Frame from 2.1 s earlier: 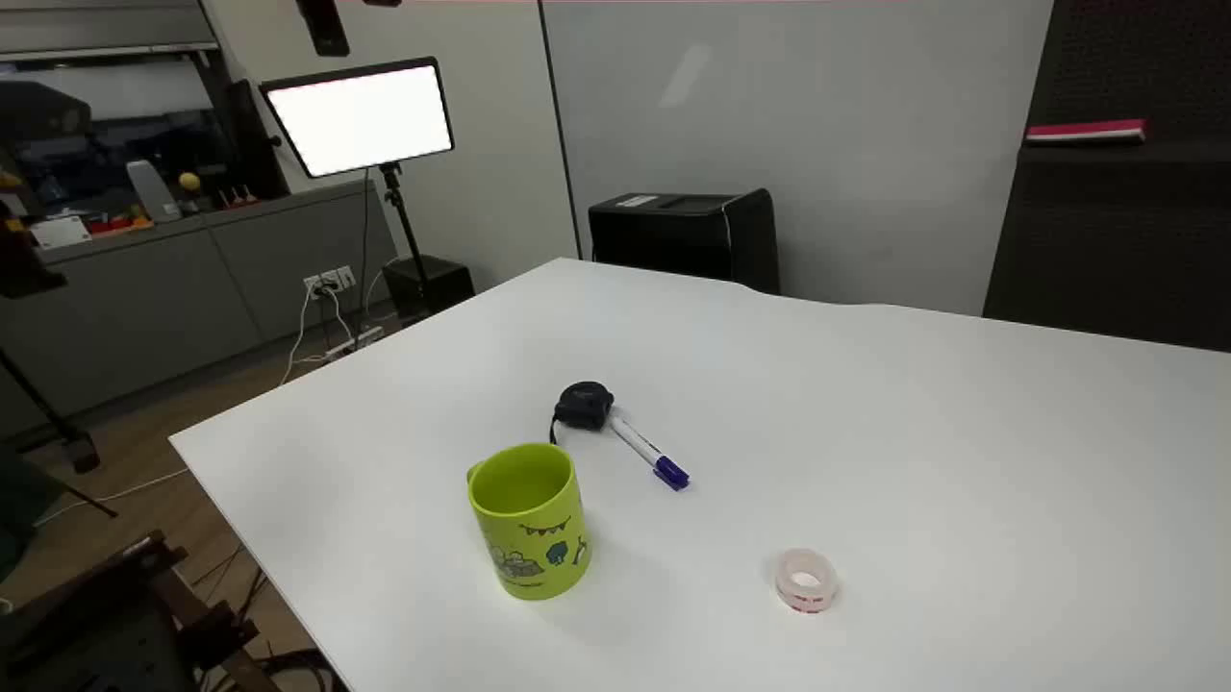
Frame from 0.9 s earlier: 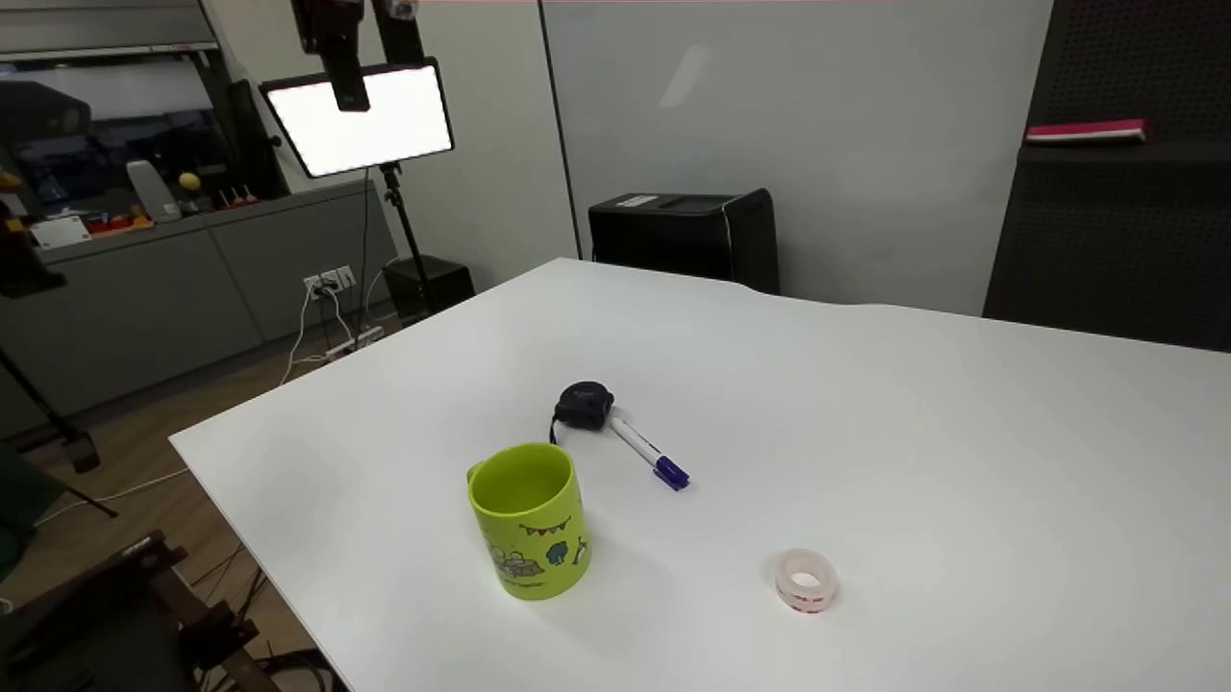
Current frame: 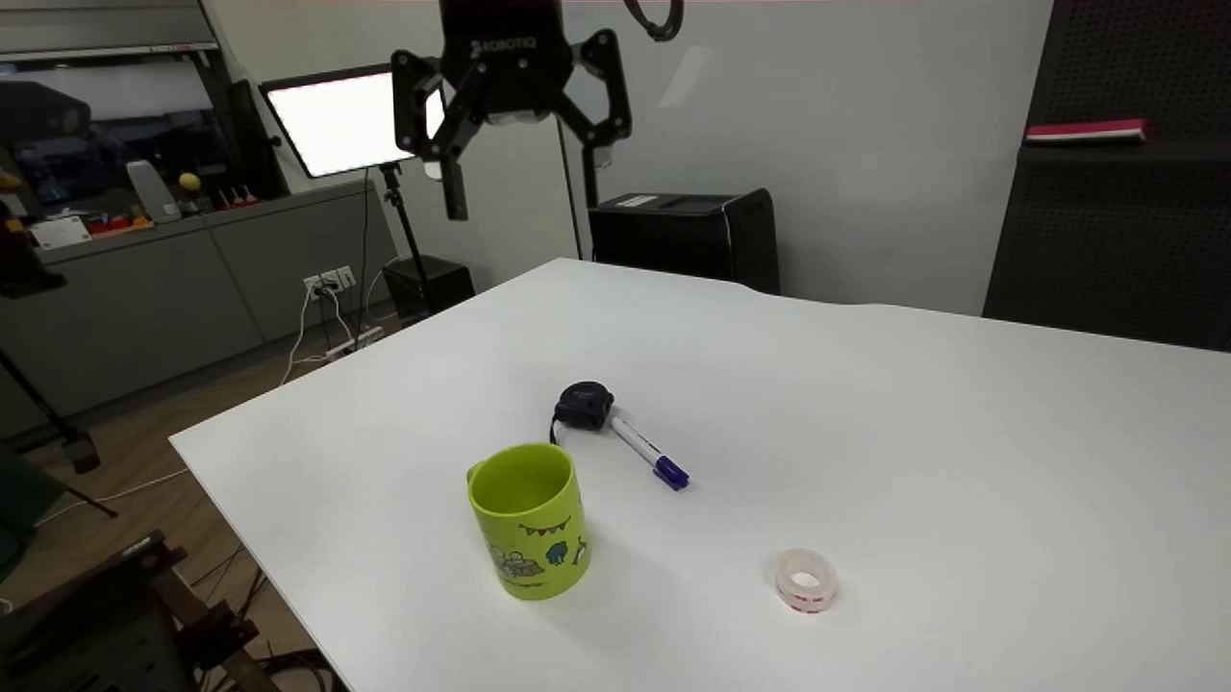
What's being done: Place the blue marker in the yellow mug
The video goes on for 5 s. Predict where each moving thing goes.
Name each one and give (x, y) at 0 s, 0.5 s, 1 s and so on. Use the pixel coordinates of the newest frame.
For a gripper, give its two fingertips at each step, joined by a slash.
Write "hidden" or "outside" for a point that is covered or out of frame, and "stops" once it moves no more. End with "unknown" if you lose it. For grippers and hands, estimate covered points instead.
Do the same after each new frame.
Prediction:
black robot gripper: (458, 219)/(592, 206) (492, 216)/(634, 206) (494, 215)/(637, 206) (553, 261)/(680, 237) (621, 313)/(729, 273) (649, 370)/(750, 332) (654, 402)/(747, 372) (643, 409)/(725, 382) (620, 435)/(701, 408) (609, 440)/(691, 411) (606, 451)/(689, 421)

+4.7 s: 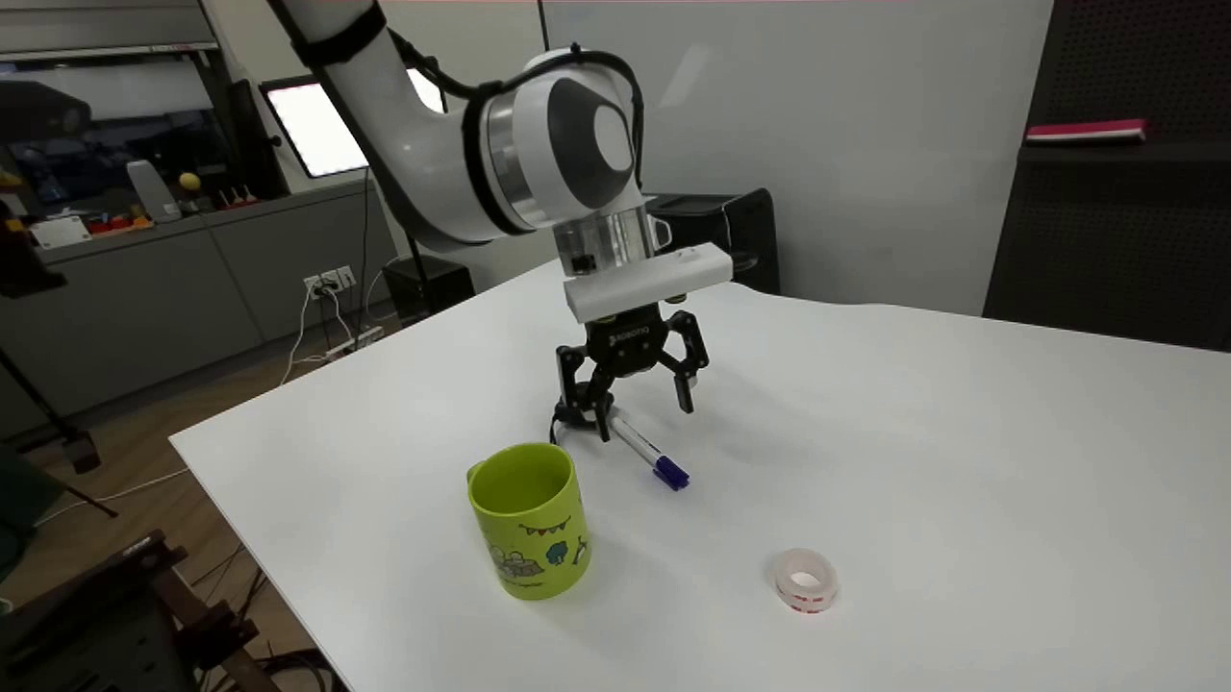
blue-capped marker: (648, 452) (648, 452) (648, 452) (648, 452) (648, 452) (650, 451) (656, 448) (662, 445) (687, 448) (696, 423) (648, 367)
black robot gripper: (606, 440)/(689, 411) (606, 457)/(689, 426) (606, 473)/(690, 442) (612, 489)/(696, 456) (631, 495)/(715, 461) (630, 478)/(707, 447) (642, 468)/(700, 445) (655, 458)/(694, 443) (683, 460)/(707, 452) (688, 438)/(712, 434) (635, 379)/(662, 380)

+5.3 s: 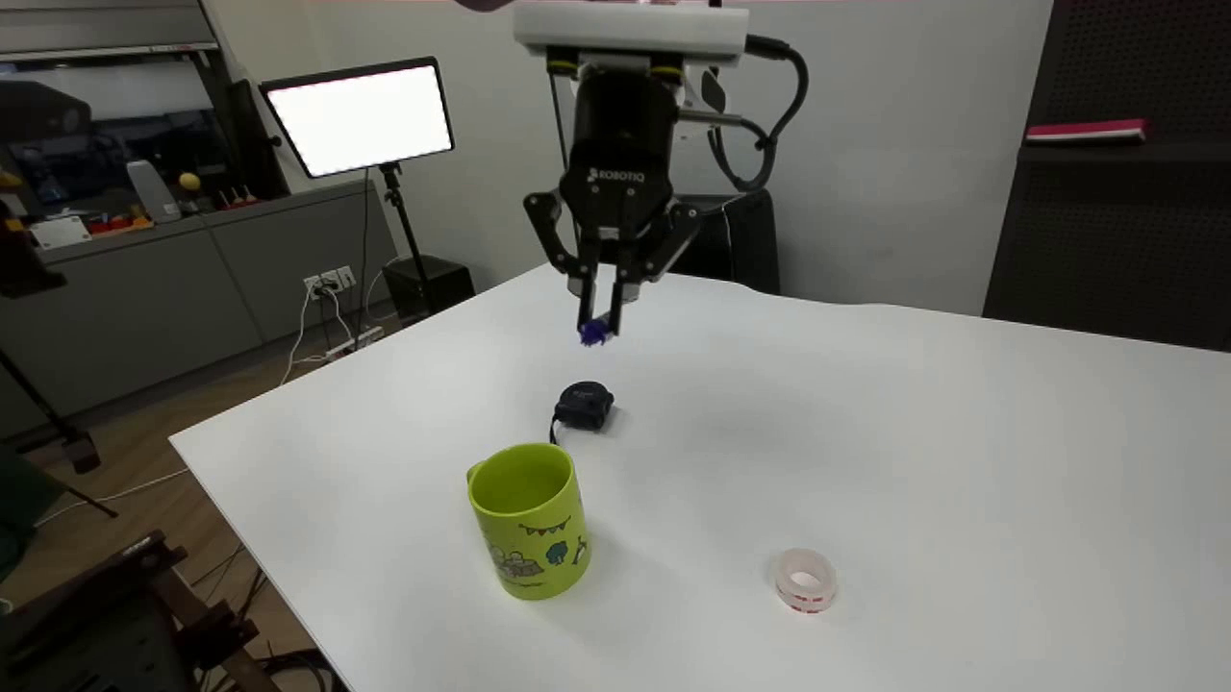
blue-capped marker: (600, 323) (506, 292) (471, 286) (448, 264) (418, 276) (384, 328) (383, 367) (430, 386) (478, 404) (479, 410) (461, 418)
black robot gripper: (583, 331)/(612, 334) (493, 293)/(520, 302) (454, 283)/(477, 297) (427, 255)/(446, 275) (398, 263)/(413, 288) (368, 314)/(380, 341) (368, 351)/(377, 380) (414, 368)/(421, 397) (459, 386)/(465, 414) (460, 392)/(465, 420) (441, 399)/(447, 427)

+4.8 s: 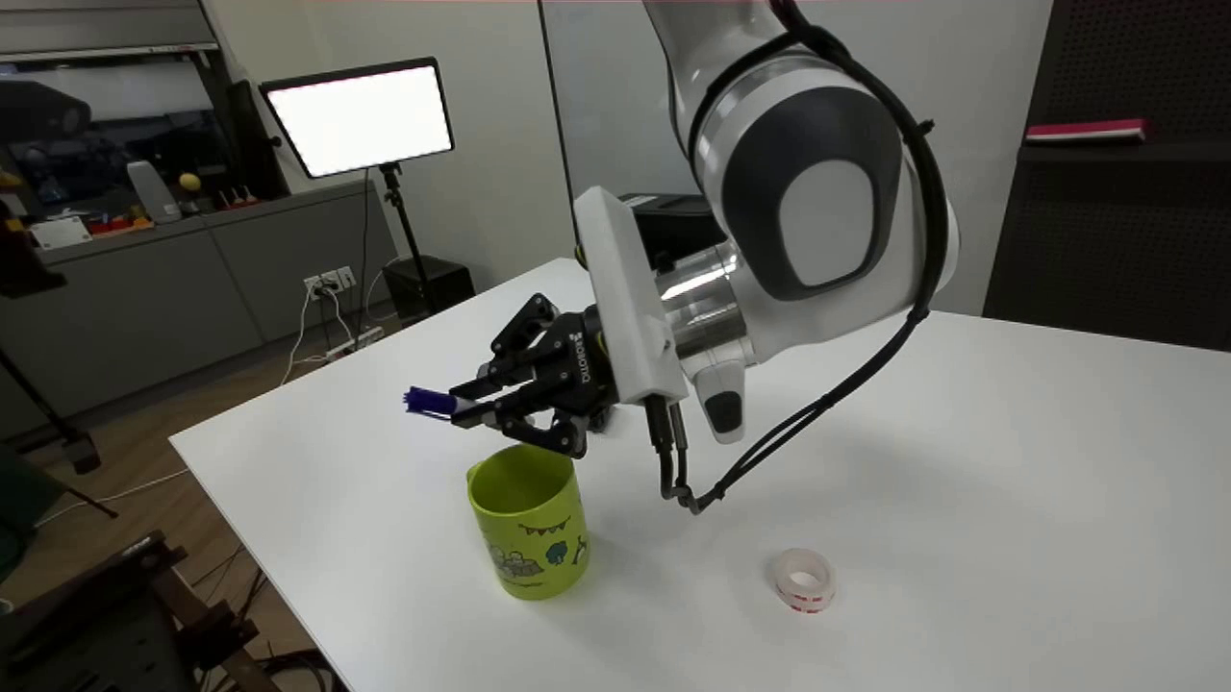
blue-capped marker: (469, 411) (448, 427) (428, 430) (408, 432) (402, 447) (420, 466) (437, 481) (457, 488) (481, 486) (495, 485) (514, 519)
black robot gripper: (450, 394)/(456, 421) (428, 407)/(434, 437) (411, 408)/(417, 440) (391, 410)/(397, 443) (386, 426)/(391, 459) (405, 443)/(410, 478) (423, 457)/(427, 494) (444, 465)/(448, 501) (464, 465)/(467, 498) (478, 464)/(482, 495) (488, 435)/(498, 509)

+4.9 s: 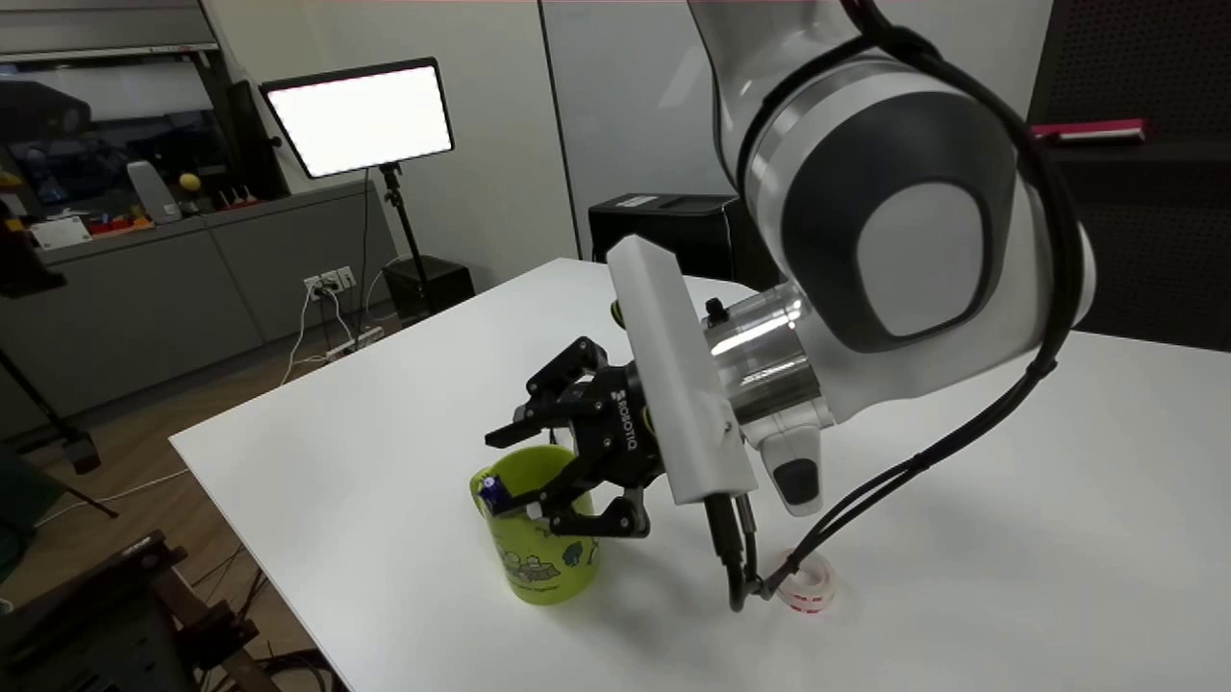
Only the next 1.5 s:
black robot gripper: (487, 440)/(492, 507) (497, 402)/(534, 518) (488, 389)/(565, 473) (477, 379)/(592, 427)

